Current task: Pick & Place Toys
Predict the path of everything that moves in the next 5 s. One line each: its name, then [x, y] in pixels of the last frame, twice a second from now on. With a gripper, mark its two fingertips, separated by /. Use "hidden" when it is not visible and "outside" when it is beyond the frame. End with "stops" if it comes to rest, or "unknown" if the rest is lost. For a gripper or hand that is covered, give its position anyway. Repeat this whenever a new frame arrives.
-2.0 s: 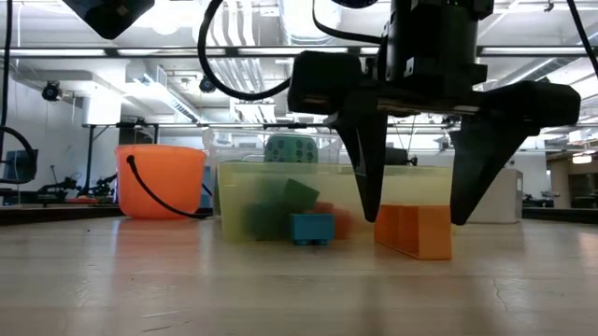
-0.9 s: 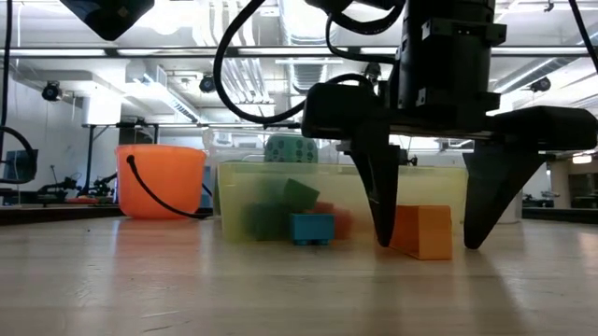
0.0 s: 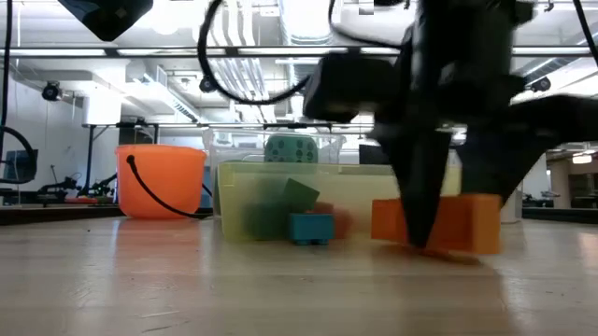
long orange toy block: [435, 224] [405, 189] [374, 154] [343, 119] [354, 152] [361, 177] [363, 191] [363, 196] stops
robot's left gripper: outside outside [130, 18]/outside outside outside outside outside outside outside outside outside
robot's right gripper: [426, 241]/[463, 242] [415, 113]/[447, 126] [347, 92]/[366, 99] [342, 126]/[355, 130] [361, 163]/[372, 165] [362, 192]/[374, 194] [359, 195]/[371, 198] [360, 197]/[371, 200] [359, 197]/[370, 199] [350, 190]/[378, 198] [342, 119]/[377, 136]

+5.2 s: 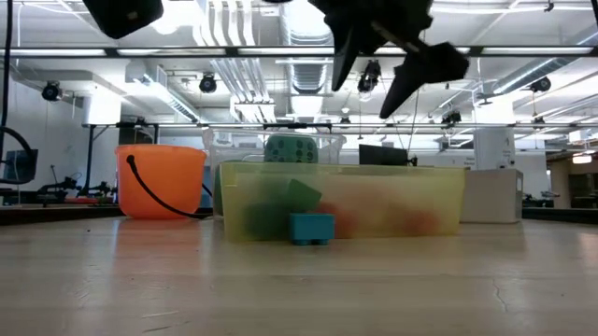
small blue toy block: [312, 229] [312, 229] [312, 229] [314, 229] [321, 228] [326, 179] [324, 69] [327, 151] [329, 184] [330, 189] hidden
robot's right gripper: [338, 93]/[381, 118] [309, 123]/[376, 149] [273, 198]/[346, 211] [284, 217]/[346, 222] [289, 241]/[322, 243] [301, 193]/[330, 197] [314, 70]/[333, 78] [316, 148]/[331, 150] [321, 197]/[337, 199] [319, 196]/[336, 198] [311, 193]/[341, 197]

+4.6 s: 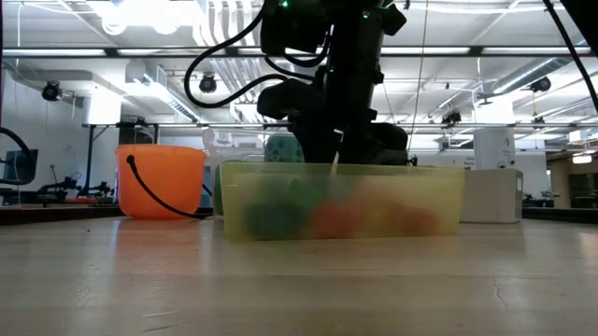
robot's left gripper: outside outside outside outside outside outside outside [185, 13]/outside [180, 39]/outside [165, 58]/[101, 6] [117, 34]/outside
robot's right gripper: [318, 196]/[337, 199] [309, 186]/[341, 192] [310, 109]/[341, 125] [327, 64]/[337, 72] outside outside outside [467, 8]/[464, 14] [485, 25]/[482, 30] [486, 49]/[482, 53] [484, 54]/[481, 58]

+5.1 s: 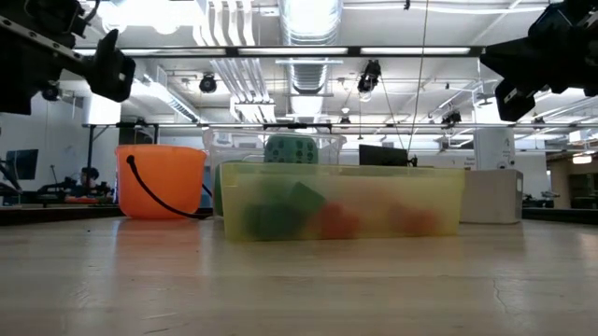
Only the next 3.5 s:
robot's left gripper: [113, 33]/outside [108, 78]/[11, 20] [103, 98]/[9, 39] stops

